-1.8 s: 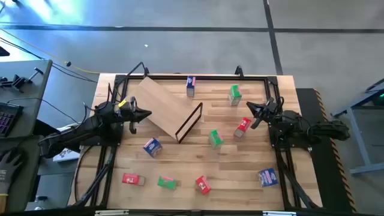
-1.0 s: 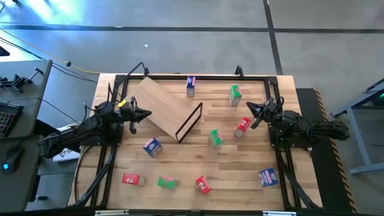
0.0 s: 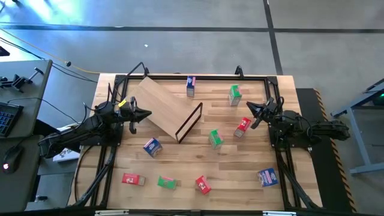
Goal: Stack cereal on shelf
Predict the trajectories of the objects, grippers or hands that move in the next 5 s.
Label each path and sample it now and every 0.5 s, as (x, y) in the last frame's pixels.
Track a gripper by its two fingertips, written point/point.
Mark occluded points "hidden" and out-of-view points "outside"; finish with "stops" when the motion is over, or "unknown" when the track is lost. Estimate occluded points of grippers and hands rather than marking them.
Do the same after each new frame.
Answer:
robot's left gripper: (152, 113)/(152, 113) (152, 113)/(152, 113) (151, 112)/(151, 112) (148, 108)/(148, 108) (147, 104)/(147, 104) (152, 107)/(152, 107) (153, 105)/(153, 106) (153, 106)/(153, 106) stops
robot's right gripper: (247, 103)/(247, 103) (247, 103)/(247, 103) (247, 102)/(247, 102) (247, 103)/(247, 103) (251, 99)/(251, 99) (250, 96)/(250, 95) (237, 103)/(242, 99) (238, 117)/(248, 118) (238, 125)/(249, 129) (239, 122)/(250, 125) (240, 125)/(247, 126)

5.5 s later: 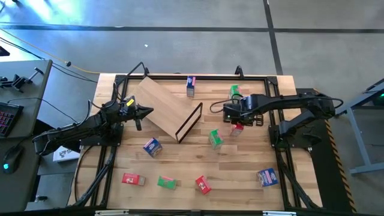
red cereal box: (239, 127) (215, 114) (192, 102) (173, 92) (172, 94) (170, 95) (165, 94) stops
robot's left gripper: (154, 110)/(154, 110) (154, 109)/(154, 109) (154, 109)/(154, 109) (154, 109)/(154, 109) (154, 109)/(154, 109) (154, 110)/(154, 110) (154, 110)/(154, 110) (155, 113)/(155, 113) (158, 106)/(158, 106) (166, 103)/(166, 103) (169, 104)/(170, 104)
robot's right gripper: (236, 122)/(241, 123) (222, 99)/(228, 98) (184, 81)/(188, 78) (176, 94)/(180, 91) (173, 95)/(176, 91) (171, 96)/(175, 91) (167, 93)/(172, 87) (183, 92)/(183, 91) (195, 92)/(195, 92) (209, 103)/(209, 103) (211, 107)/(211, 107)

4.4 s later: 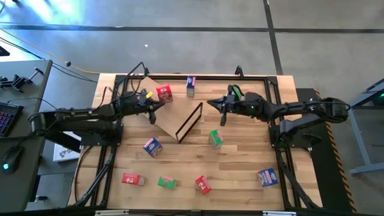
robot's left gripper: (165, 103)/(165, 103) (169, 103)/(170, 103) (169, 104)/(169, 104) (165, 100)/(165, 100) (160, 100)/(160, 100) (158, 97)/(158, 97) stops

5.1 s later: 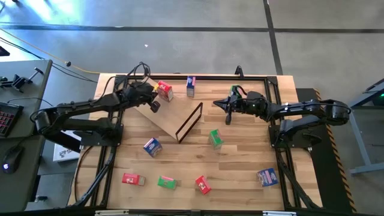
robot's left gripper: (158, 94)/(158, 94) (157, 97)/(157, 97) (160, 96)/(160, 96) (156, 92)/(156, 92) (157, 91)/(157, 91) (160, 92)/(161, 92) (168, 97)/(168, 97) (169, 96)/(169, 96) (166, 99)/(166, 99) (166, 100)/(166, 100) (164, 96)/(164, 97)
robot's right gripper: (213, 102)/(213, 102) (213, 102)/(213, 102) (213, 102)/(213, 102) (213, 102)/(213, 102) (213, 103)/(213, 103) (213, 103)/(213, 103) (212, 103)/(212, 103) (209, 97)/(210, 95) (209, 95)/(214, 88) (213, 95)/(218, 89) (211, 92)/(215, 86)

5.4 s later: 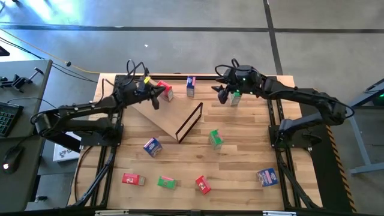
green cereal box: (235, 95) (235, 95) (235, 95) (235, 95) (235, 95) (235, 95) (227, 90) (218, 84) (206, 81) (187, 90) (183, 95)
robot's left gripper: (166, 87)/(166, 87) (167, 89)/(167, 89) (167, 94)/(167, 94) stops
robot's right gripper: (211, 87)/(215, 81) (202, 93)/(202, 93) (206, 91)/(207, 90) (230, 93)/(233, 91) (233, 92)/(243, 89) (231, 94)/(240, 92) (232, 94)/(237, 93) (225, 85)/(230, 82) (204, 81)/(208, 77) (189, 91)/(192, 87) (184, 97)/(187, 93)

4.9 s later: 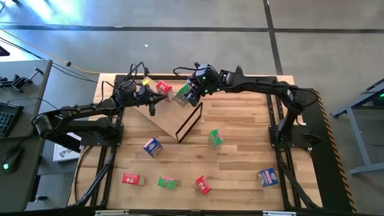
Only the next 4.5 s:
green cereal box: (184, 94) (181, 96) (183, 99) (185, 101) (186, 101) (186, 102) (186, 102) (183, 102) stops
robot's right gripper: (185, 96)/(188, 92) (182, 97)/(185, 93) (181, 98)/(185, 93) (181, 99)/(185, 93) (181, 98)/(185, 92) (188, 95)/(190, 91) (192, 99)/(192, 98) (191, 101)/(191, 101) (188, 99)/(188, 98) (187, 97)/(187, 96)

